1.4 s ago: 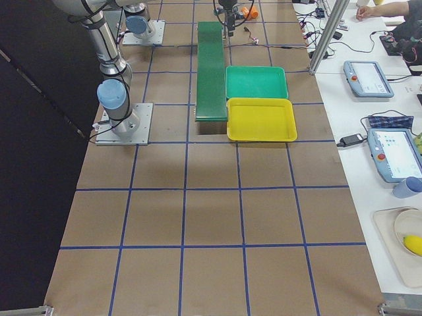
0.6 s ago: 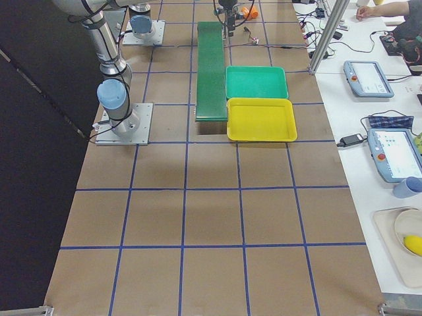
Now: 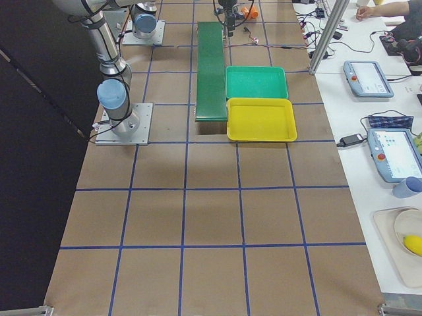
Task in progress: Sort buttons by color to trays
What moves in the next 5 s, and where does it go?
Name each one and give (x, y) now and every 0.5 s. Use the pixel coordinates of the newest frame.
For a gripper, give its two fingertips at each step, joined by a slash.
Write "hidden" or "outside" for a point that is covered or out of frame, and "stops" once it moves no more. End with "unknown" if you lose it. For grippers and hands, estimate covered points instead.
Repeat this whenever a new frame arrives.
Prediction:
orange cylinder with white print: (245, 12) (245, 12) (245, 12) (245, 12) (245, 11) (245, 10) (245, 9) (231, 14) (219, 20) (210, 26) (209, 28)
robot's left gripper: outside/(245, 0) (241, 0)/(245, 7) (243, 6)/(247, 12) (244, 7)/(247, 13) (243, 9)/(247, 16) (241, 11)/(245, 17) (242, 9)/(245, 15) (233, 6)/(234, 13) (215, 14)/(215, 20) (209, 20)/(208, 26) (213, 15)/(212, 22)

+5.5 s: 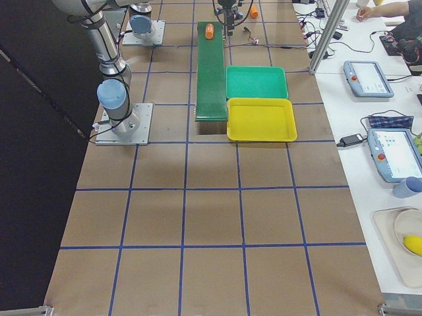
orange cylinder with white print: (209, 31) (209, 33) (209, 35) (209, 36) (209, 38) (209, 40) (209, 42) (210, 43) (210, 45) (210, 47) (210, 49)
plain orange cylinder: (254, 12) (254, 12) (254, 12) (253, 11) (253, 9) (252, 7) (239, 11) (219, 20) (212, 27) (211, 29) (211, 30)
robot's left gripper: outside/(240, 6) outside/(252, 3) (250, 2)/(254, 9) (250, 6)/(253, 13) (249, 10)/(252, 16) (248, 10)/(250, 16) (238, 4)/(239, 10) (218, 14)/(216, 21) (209, 25)/(208, 32) (210, 22)/(210, 30) (222, 7)/(222, 14)

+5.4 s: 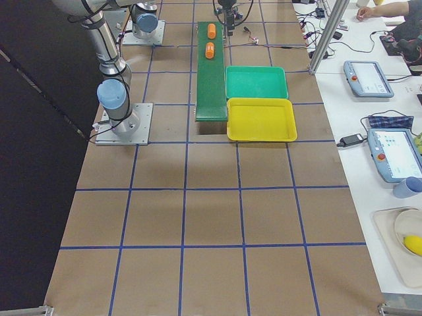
orange cylinder with white print: (210, 51) (210, 52) (210, 54) (210, 56) (210, 58) (210, 60) (210, 62) (210, 64) (210, 66) (210, 68) (210, 71)
plain orange cylinder: (211, 31) (211, 33) (211, 34) (210, 36) (210, 38) (210, 39) (210, 41) (210, 43) (210, 45) (210, 47) (210, 49)
robot's left gripper: outside/(229, 3) outside/(233, 1) (237, 4)/(233, 7) (234, 7)/(231, 10) (234, 10)/(230, 12) (234, 7)/(232, 10) (233, 11)/(230, 13) (232, 13)/(230, 15) (232, 7)/(230, 10) (220, 8)/(221, 12) (206, 21)/(208, 27)

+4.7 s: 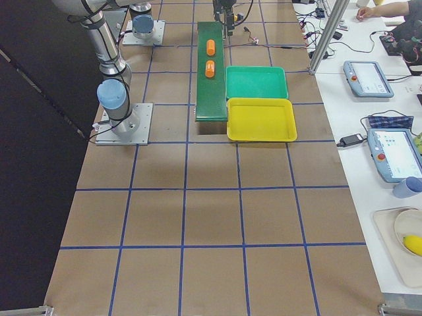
orange cylinder with white print: (210, 69) (210, 71) (210, 74) (210, 76) (210, 78) (210, 81) (210, 83) (210, 85) (210, 88) (210, 90) (210, 92)
plain orange cylinder: (210, 47) (210, 49) (210, 51) (211, 54) (211, 56) (211, 58) (211, 60) (211, 62) (211, 64) (211, 66) (211, 69)
green push button: (217, 17) (213, 24) (211, 30) (211, 32) (211, 34) (211, 36) (211, 38) (211, 40) (211, 42) stops
robot's left gripper: (214, 13)/(215, 18) (205, 25)/(207, 30) (210, 22)/(212, 28) (225, 9)/(224, 15) (240, 2)/(236, 8) (241, 9)/(233, 13) (240, 14)/(231, 18) (241, 15)/(232, 19) (239, 16)/(232, 19) (234, 11)/(229, 15) (222, 4)/(221, 7)

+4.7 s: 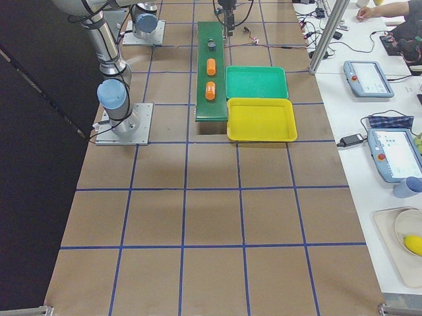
orange cylinder with white print: (210, 91) (210, 93) (210, 96) (210, 98) (210, 101) (210, 103) (210, 106) (210, 108) (209, 114) (206, 125) (202, 136)
plain orange cylinder: (211, 67) (211, 69) (211, 72) (211, 74) (211, 76) (211, 78) (211, 80) (211, 83) (211, 85) (211, 87) (211, 90)
green push button: (212, 44) (212, 46) (212, 48) (212, 50) (212, 52) (212, 54) (212, 56) (212, 58) (212, 60) (212, 62) (212, 65)
yellow push button: hidden hidden (210, 29) (210, 31) (210, 33) (210, 35) (210, 37) (210, 39) (210, 40) hidden hidden
robot's left gripper: (230, 7)/(227, 10) (216, 7)/(216, 11) (209, 21)/(210, 27) (209, 25)/(211, 33) (219, 12)/(222, 20) (229, 1)/(231, 8) (230, 5)/(230, 11) (227, 10)/(226, 16) stops
robot's right gripper: (227, 23)/(230, 36) (227, 23)/(230, 36) (227, 23)/(230, 36) (227, 22)/(230, 36) (227, 22)/(230, 36) (227, 24)/(230, 37) (224, 29)/(228, 42) (223, 46)/(228, 59) (230, 58)/(236, 71) (225, 61)/(239, 70) (219, 66)/(235, 72)

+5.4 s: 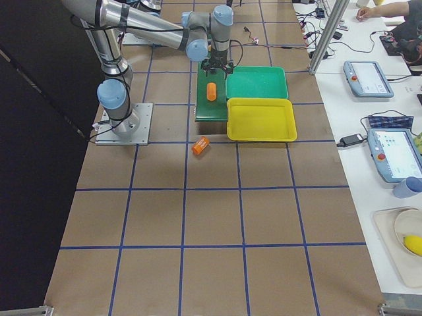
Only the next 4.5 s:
plain orange cylinder: (211, 92) (211, 93) (211, 95) (212, 98) (212, 100) (212, 102) (212, 105) (212, 107) (212, 109) (212, 112)
green push button: (212, 66) hidden hidden hidden hidden hidden hidden hidden (213, 84) (213, 85)
robot's left gripper: (226, 12)/(225, 18) (226, 12)/(225, 17) (222, 9)/(221, 14) (211, 23)/(212, 30) (211, 25)/(212, 33) (220, 11)/(221, 19) (221, 3)/(219, 8) (218, 4)/(213, 9) (222, 7)/(214, 11) (222, 8)/(214, 13)
robot's right gripper: (209, 75)/(226, 78) (200, 84)/(217, 84) (200, 88)/(217, 87) (200, 90)/(217, 89) (200, 91)/(217, 91) (200, 91)/(217, 91) (201, 92)/(217, 91) (201, 92)/(217, 91) (203, 92)/(219, 91) (204, 92)/(221, 91)

